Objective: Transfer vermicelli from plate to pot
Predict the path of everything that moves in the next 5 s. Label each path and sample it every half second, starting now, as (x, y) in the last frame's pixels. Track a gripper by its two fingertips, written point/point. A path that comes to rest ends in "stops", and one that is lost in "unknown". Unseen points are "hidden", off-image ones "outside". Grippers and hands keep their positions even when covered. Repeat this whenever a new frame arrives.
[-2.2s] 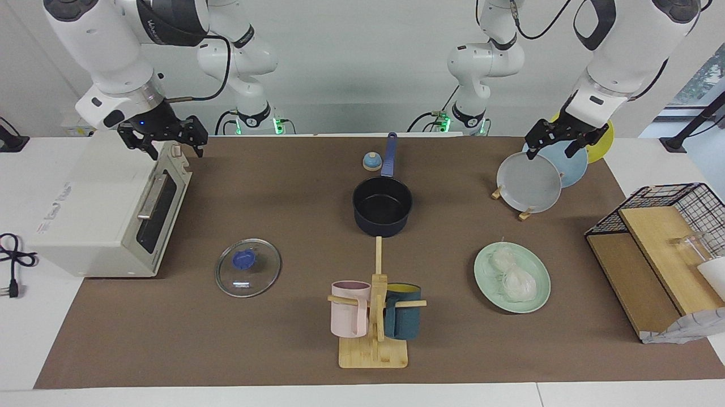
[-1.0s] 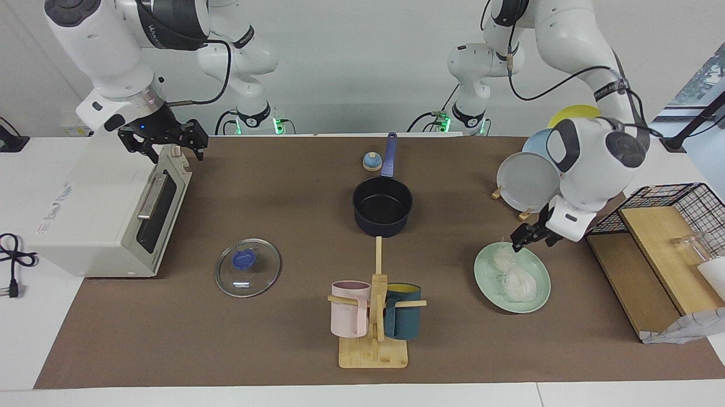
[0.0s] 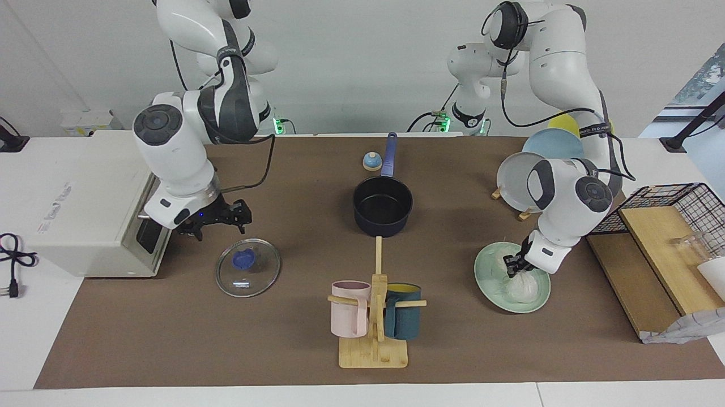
white vermicelli bundle: (514, 277) (478, 240) (441, 202) (406, 191) (387, 204) stops
glass lid with blue knob: (248, 268) (248, 268) (248, 268) (248, 268) (248, 267) (248, 265) (272, 252) (320, 230) (357, 212) (376, 203) (380, 200)
robot's left gripper: (513, 277)/(522, 275) (509, 237)/(517, 236) (421, 173)/(430, 172) (381, 187)/(388, 186) (378, 207)/(386, 205) (386, 203)/(410, 199) (509, 163)/(544, 159) (516, 164)/(552, 160) (516, 162)/(552, 158) (529, 162)/(565, 159) (528, 162)/(564, 158)
robot's right gripper: (201, 238)/(240, 231) (218, 262)/(253, 256) (230, 265)/(263, 257) (230, 266)/(259, 257) (233, 266)/(255, 259) (233, 264)/(253, 258) (247, 253)/(268, 246) (319, 222)/(339, 219) (356, 202)/(375, 201) (366, 196)/(384, 196) (368, 195)/(385, 195)

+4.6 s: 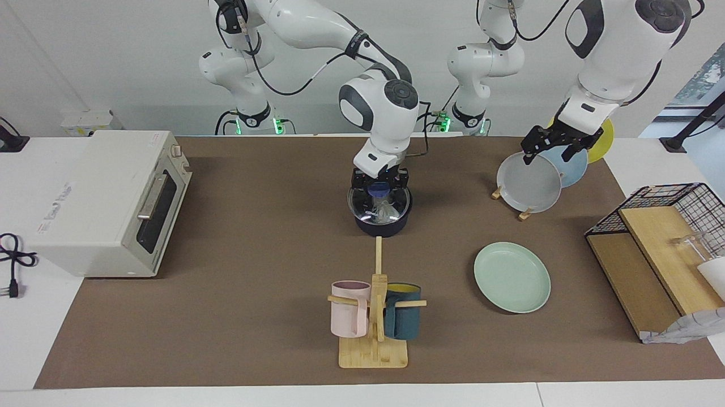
robot's right gripper: (366, 196)/(384, 196) (371, 194)/(388, 194) (371, 194)/(389, 194) (369, 196)/(387, 196) (369, 195)/(393, 195) (356, 202)/(388, 203) (333, 191)/(369, 193) (231, 173)/(274, 174) (177, 160)/(219, 159) (162, 159)/(204, 156) (160, 159)/(202, 155)

